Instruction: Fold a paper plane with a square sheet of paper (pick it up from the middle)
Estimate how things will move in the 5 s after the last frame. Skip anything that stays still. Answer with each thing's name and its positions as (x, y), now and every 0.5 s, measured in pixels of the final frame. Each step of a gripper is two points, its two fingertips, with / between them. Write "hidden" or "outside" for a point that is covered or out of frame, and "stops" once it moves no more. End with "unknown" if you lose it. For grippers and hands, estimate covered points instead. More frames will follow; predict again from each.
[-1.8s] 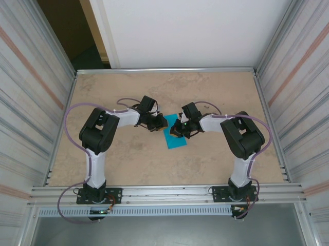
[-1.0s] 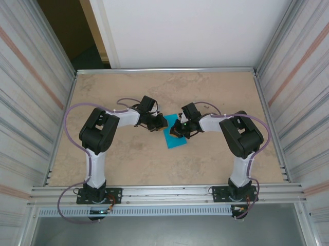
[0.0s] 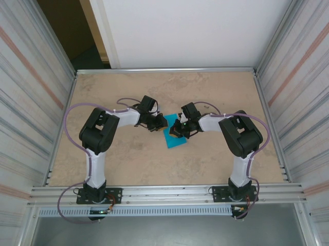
robot's left gripper: (166, 128)/(168, 127) (161, 124)/(163, 123) (159, 124)/(160, 124) (168, 133)/(168, 133) (167, 133)/(167, 133) (166, 134)/(166, 134) (166, 133)/(166, 133) (168, 130)/(168, 129) (174, 140)/(174, 140) (173, 142)/(173, 142) (172, 144)/(172, 144)

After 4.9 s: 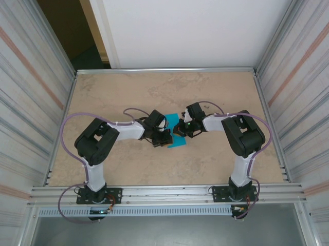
robot's left gripper: (172, 144)/(172, 144) (172, 144)/(172, 144) (170, 143)/(170, 143) (170, 142)/(170, 142) (169, 143)/(169, 143) (169, 143)/(169, 143) (169, 143)/(169, 143) (169, 144)/(169, 144) (171, 136)/(173, 135) (169, 133)/(170, 132) (167, 133)/(168, 133)
robot's right gripper: (173, 133)/(173, 133) (173, 133)/(173, 133) (173, 133)/(173, 133) (173, 133)/(173, 133) (175, 133)/(175, 133) (171, 137)/(171, 137) (172, 138)/(172, 138) (182, 123)/(182, 123) (185, 119)/(188, 120) (177, 127)/(183, 129) (175, 128)/(181, 132)

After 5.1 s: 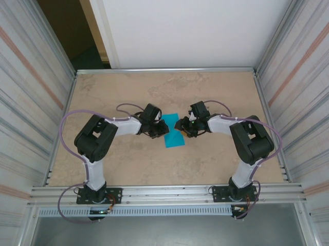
blue folded paper: (173, 130) (173, 130) (173, 130) (172, 129) (173, 130) (172, 129) (172, 129) (172, 127) (170, 110) (169, 104) (168, 102)
robot's left gripper: (167, 133)/(168, 132) (167, 133)/(168, 132) (167, 133)/(168, 132) (167, 133)/(168, 132) (167, 133)/(168, 132) (167, 133)/(168, 132) (167, 133)/(168, 132) (158, 126)/(162, 123) (157, 123)/(163, 114) (166, 112)/(169, 108) (167, 110)/(167, 110)
robot's right gripper: (175, 128)/(180, 132) (175, 129)/(179, 132) (176, 129)/(178, 131) (175, 128)/(177, 129) (176, 130)/(178, 132) (174, 131)/(176, 132) (174, 131)/(175, 131) (174, 129)/(174, 129) (173, 108)/(174, 108) (172, 102)/(173, 103) (173, 101)/(174, 102)

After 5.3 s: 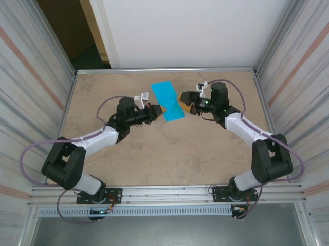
blue folded paper: (168, 100) (155, 101) (146, 108) (153, 119) (157, 120) (159, 121) (162, 122) (167, 124) stops
robot's left gripper: (166, 110)/(166, 110) (156, 109)/(156, 109) (145, 116)/(145, 117) (156, 127)/(159, 128) (164, 125)/(173, 124) (133, 132)/(142, 125) (134, 131)/(142, 123) (141, 132)/(149, 125) (151, 136)/(158, 131) (156, 136)/(161, 133) (160, 132)/(165, 128)
robot's right gripper: (177, 98)/(180, 103) (196, 101)/(205, 109) (202, 103)/(212, 110) (205, 104)/(215, 112) (197, 108)/(206, 115) (159, 122)/(163, 124) (159, 129)/(162, 130) (167, 130)/(171, 131) (169, 127)/(172, 129) stops

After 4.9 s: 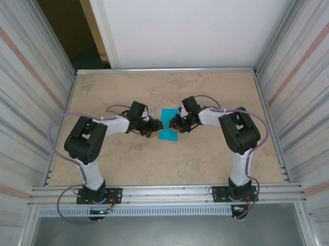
robot's left gripper: (159, 133)/(164, 130) (158, 132)/(164, 129) (164, 128)/(166, 126) (165, 127)/(165, 127) (162, 125)/(162, 125) (161, 125)/(161, 124) (161, 125)/(161, 124) (161, 125)/(161, 124) (162, 125)/(162, 125) (157, 126)/(160, 123) (147, 124)/(151, 119)
robot's right gripper: (170, 128)/(173, 129) (170, 127)/(173, 129) (170, 128)/(173, 129) (170, 127)/(174, 129) (170, 122)/(181, 120) (161, 138)/(169, 128) (162, 132)/(167, 124) (163, 131)/(166, 127) (163, 131)/(166, 127) (163, 131)/(164, 129) (163, 134)/(163, 134)

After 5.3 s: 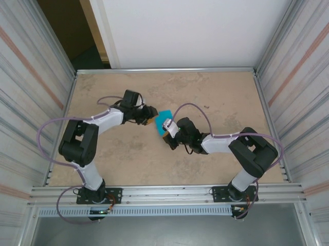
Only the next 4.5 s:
robot's left gripper: (154, 119)/(158, 116) (162, 123)/(164, 122) (162, 123)/(163, 122) stops
robot's right gripper: (163, 136)/(163, 136) (162, 136)/(162, 136) (167, 134)/(167, 134) (168, 131)/(168, 131) stops

